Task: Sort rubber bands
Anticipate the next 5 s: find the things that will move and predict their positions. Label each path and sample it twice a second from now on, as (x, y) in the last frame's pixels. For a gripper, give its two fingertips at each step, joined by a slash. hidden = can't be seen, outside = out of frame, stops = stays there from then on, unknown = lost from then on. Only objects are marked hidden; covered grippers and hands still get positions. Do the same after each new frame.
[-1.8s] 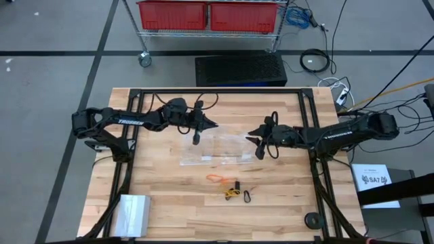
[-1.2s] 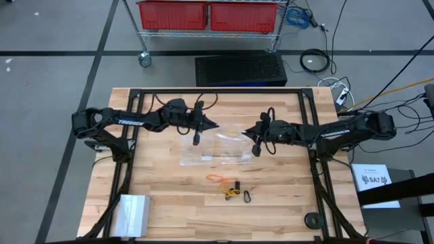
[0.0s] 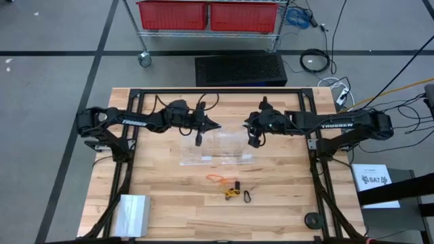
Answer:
robot's right gripper: (243, 125)/(245, 121) (245, 156)/(245, 148) (234, 192)/(234, 184) (235, 198)/(236, 191) (233, 193)/(233, 193) (230, 187)/(230, 187) (235, 165)/(235, 165) (234, 135)/(234, 135) (235, 124)/(235, 124) (238, 120)/(238, 120) (237, 118)/(237, 118)

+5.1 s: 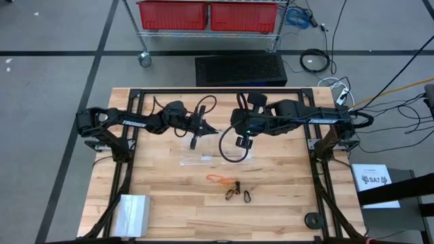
robot's left gripper: (218, 132)/(218, 132) (219, 130)/(219, 130) (219, 129)/(219, 129) (220, 130)/(220, 130) (220, 130)/(220, 130) (220, 133)/(220, 133) (220, 133)/(220, 133) (220, 131)/(220, 131) (218, 127)/(218, 127) (217, 124)/(217, 124) (218, 122)/(218, 122)
robot's right gripper: (237, 118)/(237, 118) (236, 118)/(236, 118) (239, 123)/(239, 123) (232, 126)/(232, 126) (231, 133)/(231, 133) (230, 132)/(231, 129) (231, 137)/(231, 130) (246, 132)/(246, 126) (254, 140)/(254, 140) (248, 139)/(252, 132) (244, 133)/(244, 132)

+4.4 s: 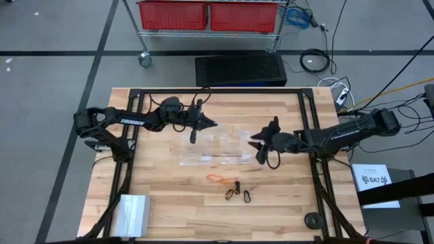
clear zip bag: (229, 136) (229, 137) (230, 137) (229, 137) (225, 136) (221, 134) stops
yellow rubber band bundle: (226, 141) (226, 141) (226, 142) (226, 142) (222, 141) (219, 140) stops
thin yellow rubber band: (224, 188) (224, 188) (224, 188) (224, 188) hidden hidden hidden hidden hidden (212, 148) (211, 128)
robot's left gripper: (217, 124)/(217, 124) (218, 123)/(218, 123) (219, 129)/(219, 129) (217, 127)/(217, 127) (206, 123)/(206, 123) (205, 121)/(205, 121) (205, 122)/(205, 122) (205, 122)/(205, 122) (205, 122)/(205, 122) (205, 126)/(205, 126) (206, 126)/(206, 126)
robot's right gripper: (248, 141)/(251, 136) (244, 134)/(245, 132) (241, 131)/(241, 131) (244, 140)/(246, 135) (235, 177)/(235, 169) (224, 198)/(222, 190) (218, 194)/(215, 186) (217, 192)/(217, 191) (210, 179)/(210, 179) (213, 133)/(213, 133) (211, 120)/(211, 120)

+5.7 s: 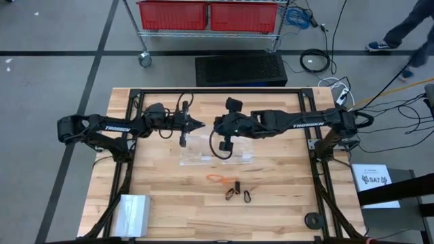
clear zip bag: (218, 135) (218, 135) (218, 135) (217, 132) (213, 120) (203, 107) (207, 113) stops
yellow rubber band bundle: (216, 141) (216, 141) (216, 141) (216, 138) (211, 126) (203, 112) (205, 117) stops
thin yellow rubber band: (213, 131) (215, 136) (215, 138) (215, 136) (211, 125) (203, 111) (205, 117) stops
robot's left gripper: (206, 125)/(206, 125) (206, 124)/(206, 124) (206, 125)/(206, 125) (206, 125)/(206, 125) (201, 110)/(201, 110) (197, 99)/(197, 99) (206, 110)/(207, 116) (206, 107)/(207, 111) (200, 111)/(200, 114) (197, 107)/(197, 110) (198, 107)/(197, 111)
robot's right gripper: (215, 122)/(215, 122) (218, 128)/(218, 128) (220, 128)/(221, 122) (229, 129)/(230, 124) (237, 126)/(238, 122) (239, 123)/(240, 118) (239, 124)/(241, 120) (219, 122)/(225, 118) (211, 120)/(218, 117) (216, 119)/(216, 118) (222, 113)/(222, 113)

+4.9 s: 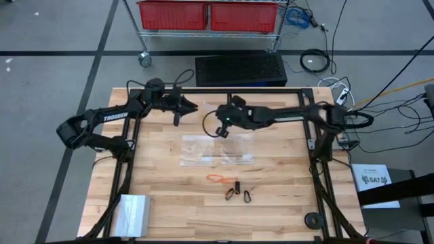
yellow rubber band bundle: (206, 117) (208, 118) (209, 119) (209, 120) (211, 123) (212, 126) stops
thin yellow rubber band: (206, 117) (208, 117) (209, 118) (209, 120) (211, 123) (212, 125) stops
robot's left gripper: (197, 107)/(197, 110) (201, 105)/(201, 112) (201, 103)/(201, 110) (203, 109)/(203, 112) (203, 112)/(203, 112) (205, 117)/(205, 117) (205, 117)/(205, 117) (205, 116)/(205, 116) (204, 114)/(204, 114) (204, 113)/(204, 113) (201, 106)/(201, 107)
robot's right gripper: (221, 114)/(221, 114) (224, 114)/(224, 113) (224, 115)/(224, 115) (224, 117)/(224, 116) (215, 120)/(216, 115) (207, 119)/(208, 114) (205, 117)/(206, 112) (208, 115)/(208, 115) (224, 118)/(225, 117) (235, 118)/(235, 118) (238, 103)/(239, 100)

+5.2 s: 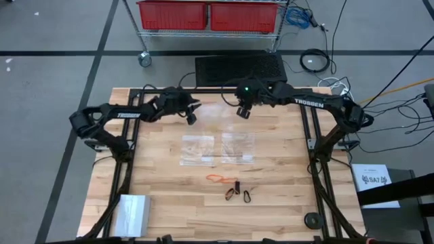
robot's left gripper: (199, 102)/(201, 106) (200, 100)/(203, 108) (205, 117)/(206, 126) (204, 120)/(205, 129) (212, 136)/(210, 145) (217, 137)/(215, 145) (218, 142)/(216, 148) (218, 140)/(216, 145) (218, 140)/(216, 146) (216, 137)/(215, 143) (214, 132)/(212, 138)
robot's right gripper: (239, 102)/(241, 96) (236, 151)/(237, 143) (235, 167)/(236, 160) (233, 159)/(233, 158) (234, 150)/(234, 150) (233, 149)/(233, 149) (231, 150)/(231, 150) (238, 153)/(238, 151) (238, 166)/(238, 159) (240, 159)/(240, 155) (239, 159)/(239, 159)

